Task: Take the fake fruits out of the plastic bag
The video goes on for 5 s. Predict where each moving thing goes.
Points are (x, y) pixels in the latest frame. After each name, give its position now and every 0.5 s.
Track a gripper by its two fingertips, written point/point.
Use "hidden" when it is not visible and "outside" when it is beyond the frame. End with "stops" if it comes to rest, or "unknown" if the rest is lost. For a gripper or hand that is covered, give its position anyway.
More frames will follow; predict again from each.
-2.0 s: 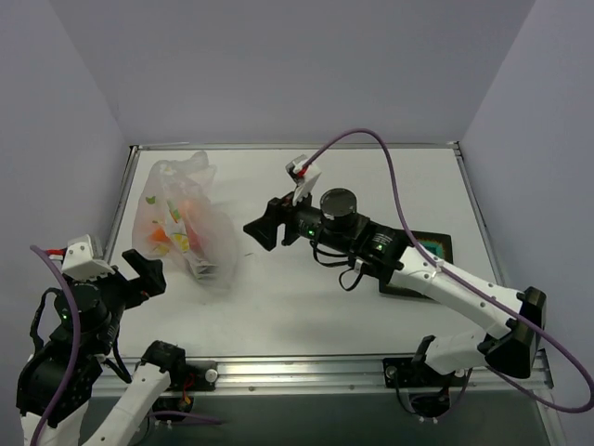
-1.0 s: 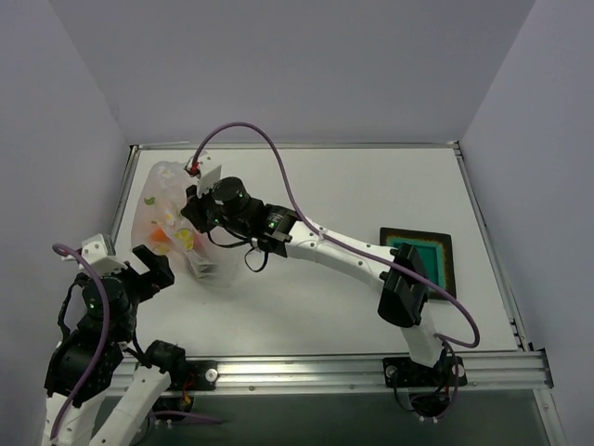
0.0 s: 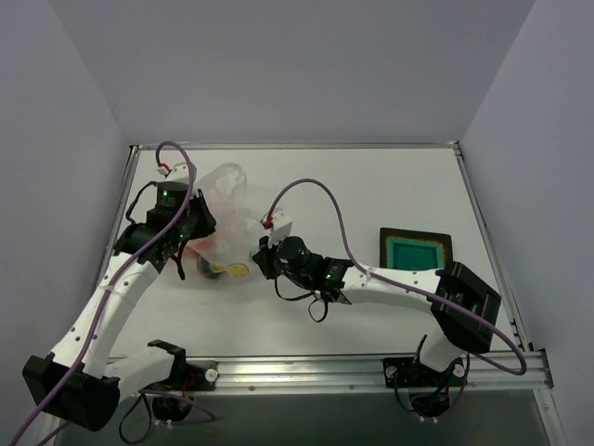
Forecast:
translucent printed plastic bag: (221, 225) (240, 229) (232, 263) (232, 264) (230, 265) (232, 267) (235, 270) (241, 271) stops
dark maroon fake fruit: (210, 266) (241, 265) (239, 267) (239, 267) (239, 268) (240, 269) (240, 268) (241, 267) (242, 266) (242, 266) hidden
red fake apple: (200, 242) (215, 250) (213, 252) (213, 252) (215, 255) (216, 256) hidden (218, 253) stops
fake orange: hidden (193, 258) (180, 259) (180, 259) (185, 254) (183, 268) hidden (195, 251) stops
robot's left gripper: (212, 220)/(214, 220) (221, 233)/(221, 233) (208, 279)/(208, 279) (210, 284)/(210, 284) (185, 260)/(203, 255) (218, 245)/(247, 245) (222, 259)/(223, 258) (202, 280)/(202, 280) (214, 281)/(214, 281) stops
robot's right gripper: (254, 256)/(254, 256) (299, 236)/(299, 236) (294, 283)/(295, 282) (262, 240)/(287, 227) (257, 252)/(257, 252) (260, 256)/(260, 256) (278, 253)/(278, 253) (295, 249)/(295, 249) (282, 244)/(308, 234) (239, 255)/(245, 250) (228, 274)/(251, 258)

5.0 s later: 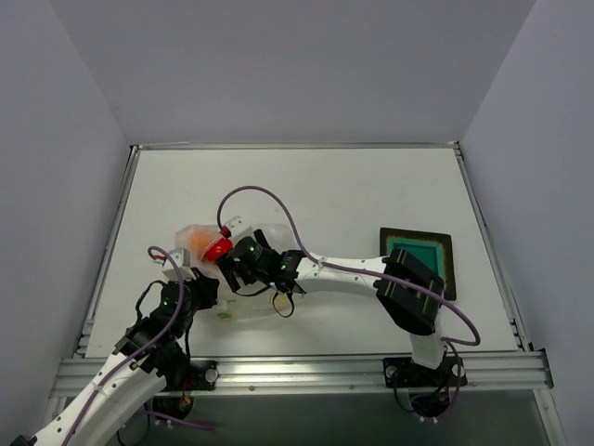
translucent printed plastic bag: (242, 271) (242, 270) (242, 270) (243, 270) (242, 270) (242, 269) (241, 269) (239, 267) (237, 261) (238, 257) (250, 256)
dark maroon fake fruit: hidden hidden (240, 254) (359, 215) hidden hidden (400, 245) stops
red fake apple: (219, 250) (219, 250) (222, 250) (223, 250) (223, 250) (223, 250) (222, 250) (221, 250) (220, 248) (226, 244) (253, 238)
fake orange: (200, 242) (200, 242) (200, 242) (200, 242) (200, 242) (200, 242) (200, 242) (198, 241) (195, 239) (202, 238) (229, 240)
fake orange: (195, 251) (195, 251) (197, 251) (197, 251) (197, 251) (197, 251) (197, 251) (195, 251) (191, 250) (194, 249) (211, 250)
robot's left gripper: (218, 280)/(218, 280) (217, 280)/(217, 280) (217, 280)/(217, 280) (217, 280)/(217, 280) (215, 279)/(215, 279) (209, 280)/(209, 280) (208, 283)/(208, 283) (203, 283)/(203, 283) (208, 287)/(208, 287) (209, 288)/(209, 288) (207, 283)/(207, 283)
robot's right gripper: (229, 275)/(251, 260) (233, 267)/(248, 257) (237, 254)/(253, 245) (358, 204)/(375, 206) (398, 242)/(415, 250) (396, 234)/(420, 249) (273, 228)/(280, 226) (216, 260)/(233, 256) (211, 247)/(239, 243) (203, 240)/(227, 235) (224, 254)/(243, 248)

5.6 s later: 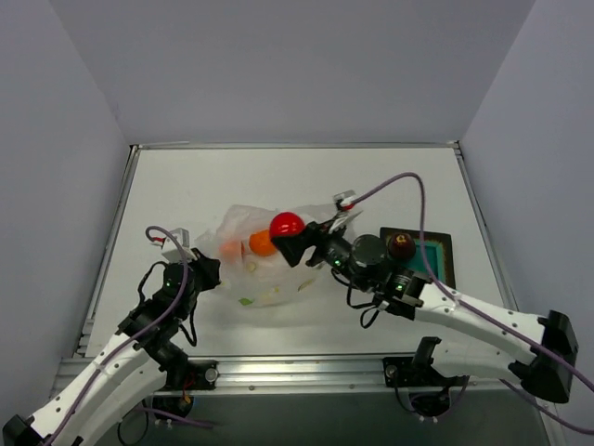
translucent printed plastic bag: (265, 255) (276, 259) (226, 253) (223, 247) (229, 249) (230, 250) (230, 250) (230, 250) (230, 250) (230, 249) (232, 245)
red fake apple: (287, 230) (280, 243) (212, 212) (235, 249) (326, 203) hidden (426, 251) (427, 252) (429, 252) stops
fake orange: (263, 242) hidden (255, 242) (243, 235) (242, 236) (242, 236) (242, 236) (242, 236) (242, 236) hidden hidden
fake orange: (232, 251) hidden (231, 254) (217, 244) stops
robot's left gripper: (218, 261)/(218, 261) (224, 261)/(224, 261) (185, 242)/(185, 242) (207, 248)/(207, 248) (209, 268)/(209, 268) (212, 269)/(212, 269) (214, 269)/(214, 269) (210, 269)/(210, 269) (210, 271)/(210, 271) stops
robot's right gripper: (276, 237)/(295, 229) (293, 249)/(311, 246) (202, 220)/(218, 209) (228, 260)/(244, 245) (376, 218)/(397, 227) (432, 244)/(447, 262) (423, 245)/(437, 264) (428, 226)/(445, 250) (306, 217)/(312, 216) (214, 241)/(220, 237) (227, 243)/(240, 235)

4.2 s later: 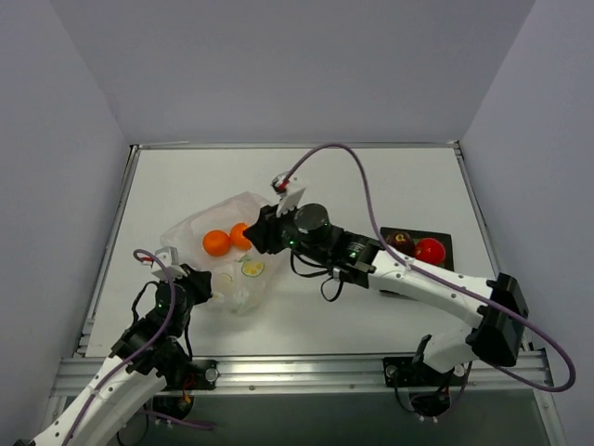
translucent printed plastic bag: (230, 250) (230, 249) (232, 243) (237, 239) (244, 237) (247, 239) stops
fake orange: (242, 236) hidden hidden hidden (247, 229) (237, 233) (291, 240) (366, 257) hidden hidden (401, 275)
robot's right gripper: (247, 231)/(253, 228) (217, 248)/(224, 243) (226, 238)/(244, 228) (234, 223)/(260, 217) (237, 222)/(259, 219) (223, 233)/(243, 225) (271, 237)/(291, 228) (368, 270)/(390, 281) (384, 266)/(405, 281) (384, 267)/(409, 283) (371, 248)/(398, 263)

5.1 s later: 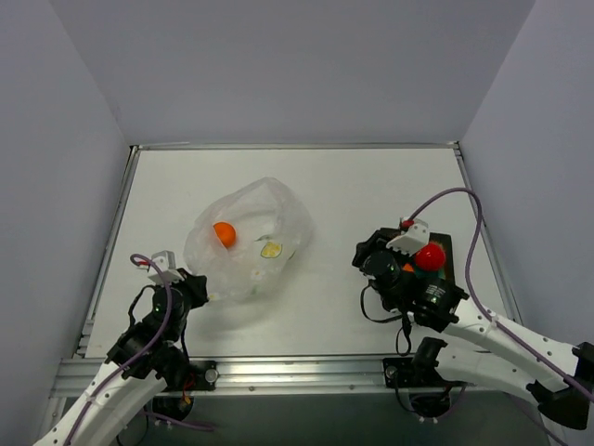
red fake apple: (430, 256) (430, 256) (430, 256) (430, 256) (430, 256) (430, 256) (430, 256) (430, 255) (432, 249) (433, 245) (432, 244)
fake orange: (223, 235) (222, 235) (222, 236) (224, 238) (226, 235) (235, 232) (340, 231) hidden hidden hidden hidden
robot's left gripper: (205, 277)/(205, 277) (196, 286)/(196, 286) (196, 286)/(196, 286) (198, 286)/(198, 286) (199, 285)/(199, 285) (200, 270)/(200, 270) (202, 259)/(202, 259) (211, 259)/(211, 259) (219, 261)/(219, 261) stops
robot's right gripper: (359, 246)/(372, 250) (226, 251)/(231, 249) (225, 237)/(241, 233) (208, 237)/(234, 235) (216, 242)/(233, 239) (220, 238)/(239, 234) (334, 219)/(353, 223) (422, 253)/(436, 270) (422, 265)/(433, 282) (423, 269)/(433, 287) (416, 263)/(432, 288)

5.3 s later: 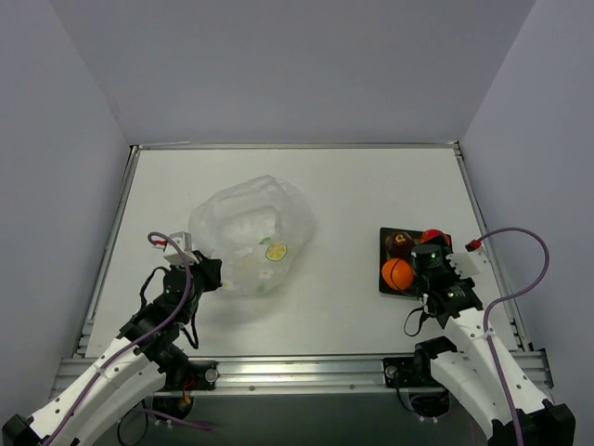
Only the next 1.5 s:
translucent printed plastic bag: (251, 234) (253, 230) (263, 209) (263, 210)
robot's left gripper: (220, 260)/(220, 260) (227, 258)/(227, 258) (244, 231)/(250, 229) (206, 212)/(235, 205)
robot's right gripper: (418, 251)/(436, 278) (423, 225)/(424, 225) (390, 211)/(397, 213) (413, 197)/(444, 207)

